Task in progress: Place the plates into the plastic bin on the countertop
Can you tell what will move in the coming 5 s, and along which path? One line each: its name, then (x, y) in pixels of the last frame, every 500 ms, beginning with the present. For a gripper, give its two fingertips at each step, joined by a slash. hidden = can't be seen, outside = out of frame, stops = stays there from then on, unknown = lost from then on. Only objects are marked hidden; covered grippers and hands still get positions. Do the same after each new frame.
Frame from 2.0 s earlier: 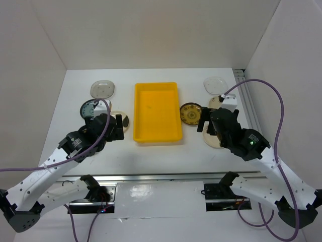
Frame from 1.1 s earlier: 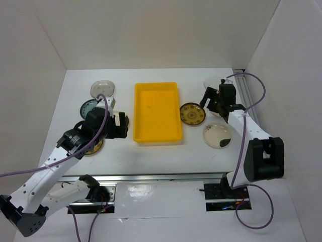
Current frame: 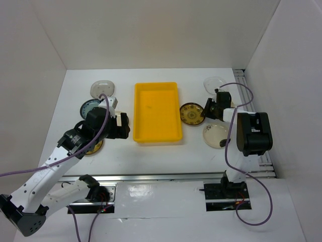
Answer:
yellow patterned plate with brown rim: (192, 114) (192, 110) (190, 89) (161, 99) (155, 110) (160, 109) stops
robot's left gripper: (112, 127)/(129, 128) (112, 127)/(129, 128) (110, 127)/(128, 128) (90, 126)/(107, 119) (85, 126)/(100, 117) (88, 128)/(103, 119) (91, 129)/(105, 120) (98, 126)/(111, 118) (97, 125)/(108, 117) (101, 126)/(108, 121) (107, 124)/(110, 123)
robot's right gripper: (201, 114)/(205, 115) (205, 110)/(205, 110) (204, 87)/(204, 87) (168, 101)/(168, 101) (165, 101)/(165, 101) (157, 101)/(170, 98) (144, 106)/(156, 98) (147, 120)/(159, 111) stops

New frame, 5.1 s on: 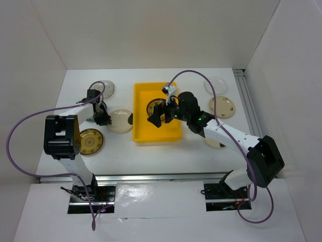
cream plate with dark patch: (121, 121) (119, 121) (115, 111) (133, 102) (155, 108) (157, 107) stops
robot's left gripper: (107, 124)/(110, 123) (105, 123)/(107, 122) (99, 113)/(99, 112) (119, 103)/(120, 102) (142, 106)/(143, 105) (143, 100)/(151, 97) (143, 100)/(156, 98) (124, 110)/(140, 108) (108, 113)/(126, 111) (103, 115)/(120, 112) (99, 117)/(116, 112)
robot's right gripper: (148, 119)/(159, 110) (148, 118)/(160, 109) (151, 116)/(163, 108) (172, 99)/(188, 96) (180, 101)/(197, 100) (179, 103)/(196, 102) (204, 107)/(219, 116) (224, 132)/(233, 147) (223, 136)/(230, 148) (225, 142)/(226, 145) (223, 141)/(224, 142)

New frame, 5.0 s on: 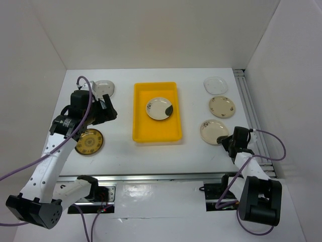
cream plate with dark patch: (214, 132) (208, 111) (168, 96) (159, 101) (159, 107) stops
yellow patterned plate with brown rim: (89, 142) (89, 142) (89, 142) (89, 142) (89, 142) (89, 142) (89, 142) (90, 138) (91, 135) (94, 132) (105, 125)
robot's left gripper: (99, 117)/(116, 112) (90, 122)/(106, 114) (72, 133)/(86, 120) (69, 136)/(82, 122) (70, 137)/(82, 124) (78, 155)/(87, 139) (86, 160)/(91, 145) (86, 152)/(88, 143) (87, 149)/(88, 143) (87, 145)/(88, 143) (92, 137)/(93, 136)
robot's right gripper: (223, 141)/(223, 142) (227, 115)/(227, 116) (177, 94)/(178, 94) (170, 98)/(170, 99) (158, 99)/(171, 99) (150, 94)/(164, 90) (149, 101)/(162, 97) (151, 101)/(164, 98) (156, 98)/(169, 96) (159, 94)/(173, 93) (160, 94)/(173, 93)

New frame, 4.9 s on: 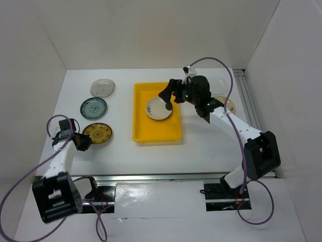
yellow patterned plate with brown rim: (97, 133) (123, 105) (154, 95) (157, 105) (158, 107) stops
beige plate with small motifs: (222, 107) (222, 107) (222, 107) (222, 107) (222, 107) (222, 107) (220, 106) (216, 104) (204, 98) (167, 90) (158, 104)
robot's left gripper: (90, 143)/(90, 142) (112, 112)/(113, 112) (143, 97)/(144, 97) (144, 107)/(148, 106) (140, 99)/(152, 94) (118, 109)/(128, 102) (103, 115)/(112, 106) (100, 116)/(110, 107) (93, 122)/(104, 111) (89, 121)/(100, 110) (88, 121)/(100, 110)
robot's right gripper: (160, 94)/(173, 93) (169, 94)/(182, 93) (196, 95)/(210, 97) (206, 99)/(220, 105) (215, 114)/(227, 125) (219, 113)/(228, 125) (222, 108)/(228, 117) (225, 111)/(225, 111) (215, 104)/(215, 104) (173, 92)/(173, 92) (169, 102)/(170, 102)

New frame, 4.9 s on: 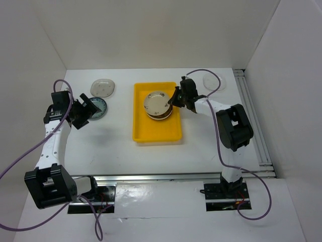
blue patterned plate: (94, 108) (94, 108) (94, 108) (94, 108) (95, 108) (104, 99) (138, 87) (156, 98) (158, 105) stops
robot's left gripper: (88, 121)/(100, 110) (89, 122)/(100, 111) (88, 126)/(97, 113) (91, 127)/(96, 113) (90, 119)/(92, 114) (91, 119)/(91, 118) (130, 88)/(130, 88) (146, 104)/(146, 104) (141, 103)/(152, 97) (129, 103)/(143, 101) (114, 122)/(129, 120)
robot's right gripper: (169, 102)/(169, 102) (165, 100)/(175, 102) (161, 90)/(176, 92) (161, 116)/(175, 115) (166, 117)/(180, 116) (173, 108)/(187, 109) (187, 110)/(200, 113) (194, 110)/(208, 113) (195, 110)/(208, 115) (212, 106)/(220, 117) (218, 84)/(223, 94)

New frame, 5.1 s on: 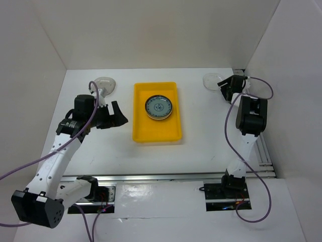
clear glass plate: (214, 82) (214, 81) (210, 88) (181, 82) (163, 97) (160, 103) (159, 105) stops
robot's left gripper: (113, 122)/(127, 120) (114, 120)/(128, 118) (113, 120)/(127, 118) (108, 121)/(123, 117) (107, 121)/(122, 117) (107, 121)/(122, 118) (106, 121)/(121, 117) (100, 130)/(110, 118) (99, 115)/(105, 102) (100, 101)/(103, 90) (101, 96)/(101, 94)
robot's right gripper: (219, 84)/(223, 93) (220, 89)/(221, 91) (218, 97)/(218, 97) (193, 81)/(193, 81) (170, 91)/(170, 91) (170, 99)/(172, 98) (167, 96)/(178, 93) (171, 101)/(184, 98) (169, 118)/(182, 114) (170, 121)/(182, 117) (171, 120)/(184, 117)

